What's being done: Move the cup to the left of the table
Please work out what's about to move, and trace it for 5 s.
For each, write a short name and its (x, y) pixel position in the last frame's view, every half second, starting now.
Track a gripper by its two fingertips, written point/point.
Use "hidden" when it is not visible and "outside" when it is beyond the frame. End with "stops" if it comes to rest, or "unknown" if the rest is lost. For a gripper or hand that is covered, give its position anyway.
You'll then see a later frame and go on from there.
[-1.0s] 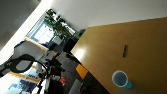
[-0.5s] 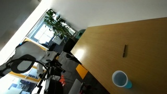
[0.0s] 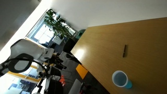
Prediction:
blue plastic cup: (122, 80) (122, 80) (122, 80) (122, 80) (122, 80) (122, 80) (122, 80) (122, 80) (123, 77) (124, 75) (121, 69)
gripper: (66, 67)/(63, 62) (72, 64)/(70, 56) (84, 62)/(81, 54) (97, 69)/(93, 58) (107, 75)/(102, 63) (113, 74)/(107, 63) (116, 74)/(110, 63) (120, 75)/(115, 65) (122, 72)/(119, 68) (122, 70)/(122, 69) (120, 64)/(120, 64)

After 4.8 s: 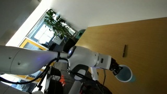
blue plastic cup: (125, 74) (115, 62) (106, 51) (93, 48) (89, 48) (88, 49) (89, 49) (90, 49) (91, 49) (93, 51) (93, 51)
gripper: (122, 68)/(121, 67) (115, 57)/(114, 56) (101, 48)/(100, 47) (89, 46)/(88, 45) (84, 47)/(84, 47) (84, 48)/(84, 48) (85, 48)/(85, 48) (86, 49)/(86, 49) (88, 49)/(87, 49) (89, 49)/(88, 49) (90, 48)/(87, 50)

